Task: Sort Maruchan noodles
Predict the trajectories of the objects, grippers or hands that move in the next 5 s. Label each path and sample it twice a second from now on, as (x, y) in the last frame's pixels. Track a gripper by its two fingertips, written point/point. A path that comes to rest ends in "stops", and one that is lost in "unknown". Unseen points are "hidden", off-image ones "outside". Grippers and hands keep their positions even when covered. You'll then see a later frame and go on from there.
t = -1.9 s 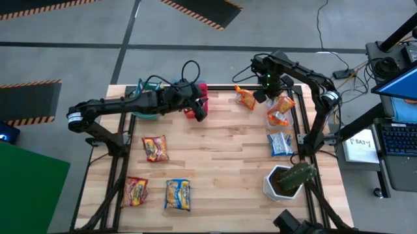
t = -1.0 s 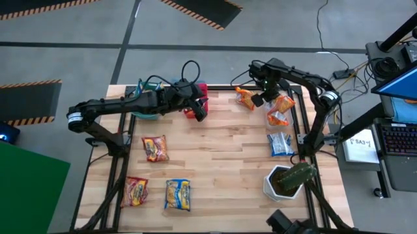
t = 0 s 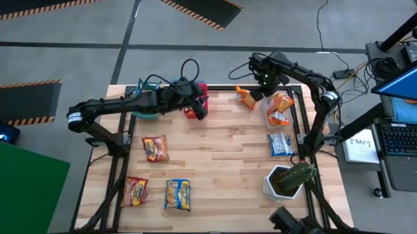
robot's left gripper: (206, 94)/(208, 96) (206, 93)/(208, 96) (205, 94)/(207, 96) (205, 94)/(207, 96) (203, 103)/(205, 105) (196, 106)/(198, 108) (197, 104)/(198, 106) stops
robot's right gripper: (268, 97)/(269, 96) (270, 94)/(271, 93) (273, 101)/(273, 101) (270, 102)/(270, 102) (254, 84)/(254, 84) (240, 78)/(242, 78) (227, 80)/(233, 78) (226, 81)/(233, 79) (235, 82)/(242, 78) (237, 96)/(244, 93) (237, 98)/(237, 98)

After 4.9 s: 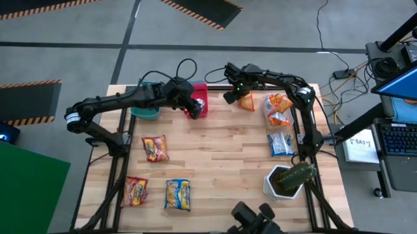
orange noodle packet: (245, 100) (235, 101) (228, 96) (240, 88) (266, 96) (240, 89) (229, 72) (228, 94) (227, 116) (225, 127) (225, 129)
robot's left gripper: (198, 102)/(200, 104) (200, 106)/(202, 108) (202, 102)/(204, 104) (199, 86)/(201, 89) (197, 73)/(198, 76) (220, 77)/(220, 81) (218, 64)/(222, 73) (218, 68)/(225, 76) (225, 77)/(226, 80) (217, 85)/(218, 86) (216, 85)/(216, 86)
robot's right gripper: (237, 98)/(239, 97) (232, 94)/(232, 94) (230, 87)/(230, 87) (244, 80)/(244, 80) (267, 88)/(267, 88) (247, 78)/(247, 78) (231, 60)/(231, 60) (223, 63)/(223, 63) (219, 69)/(219, 69) (221, 88)/(221, 88) (239, 122)/(239, 122)

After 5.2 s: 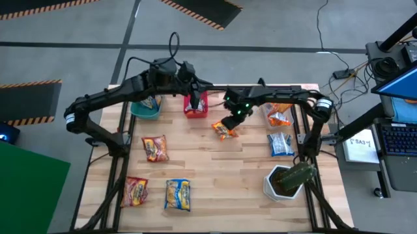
orange noodle packet: (225, 129) (223, 130) (222, 131) (222, 131) (223, 131) (222, 131) (222, 131) (221, 131) (220, 131) (247, 115) (278, 103)
robot's left gripper: (212, 85)/(213, 85) (200, 81)/(200, 81) (197, 101)/(197, 101) (210, 121)/(210, 121) (218, 131)/(218, 131) (213, 136)/(213, 136) (212, 135)/(212, 135) (212, 135)/(212, 135) (208, 128)/(208, 128) (198, 103)/(198, 103) (194, 96)/(194, 96)
robot's right gripper: (230, 126)/(230, 126) (222, 136)/(222, 136) (227, 125)/(227, 125) (236, 121)/(236, 121) (233, 126)/(237, 125) (224, 128)/(232, 126) (217, 132)/(222, 129) (216, 131)/(218, 130) (219, 126)/(219, 126) (243, 105)/(243, 105) (279, 90)/(279, 90)

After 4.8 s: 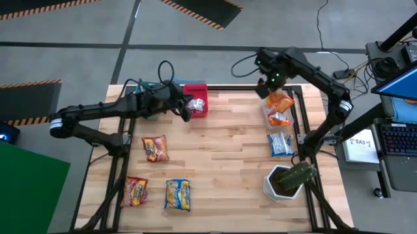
orange noodle packet: (276, 102) (283, 105) (284, 108) (284, 108) (283, 108) (283, 107) (282, 106) stops
robot's left gripper: (194, 96)/(194, 96) (194, 96)/(194, 96) (194, 94)/(194, 94) (196, 94)/(196, 94) (195, 87)/(195, 87) (192, 79)/(192, 79) (189, 86)/(189, 86) (165, 127)/(165, 127) (162, 142)/(165, 144) (159, 146)/(167, 150) (161, 147)/(164, 148)
robot's right gripper: (272, 89)/(272, 89) (286, 97)/(286, 97) (281, 103)/(281, 103) (281, 108)/(281, 108) (277, 100)/(279, 98) (276, 108)/(276, 108) (272, 101)/(275, 100) (267, 89)/(272, 87) (267, 81)/(272, 79) stops

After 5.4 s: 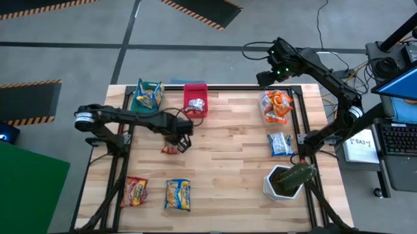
red noodle packet: (172, 144) (182, 122) (192, 100) (198, 89) (202, 90) (203, 91) (202, 92) stops
robot's left gripper: (175, 141)/(176, 141) (198, 108)/(198, 108) (194, 85)/(195, 85) (200, 85)/(201, 85) (205, 87)/(205, 87) (204, 90)/(206, 91) (201, 87)/(204, 89) (200, 89)/(203, 92) (200, 94)/(203, 96) (201, 93)/(205, 95) (190, 115)/(193, 119)

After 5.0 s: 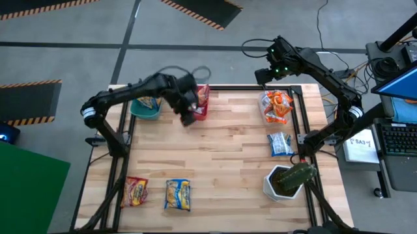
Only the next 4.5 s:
blue and yellow noodle packet: (177, 194) (177, 194) (177, 194) (177, 194) (177, 193) (179, 186) (182, 156) (177, 114) (159, 89) (152, 95)
robot's left gripper: (190, 115)/(193, 119) (174, 142)/(175, 147) (170, 170)/(171, 174) (177, 175)/(177, 183) (181, 177)/(181, 184) (178, 177)/(178, 179) (181, 153)/(181, 153) (178, 118)/(178, 118) (150, 82)/(150, 82) (142, 88)/(142, 88)

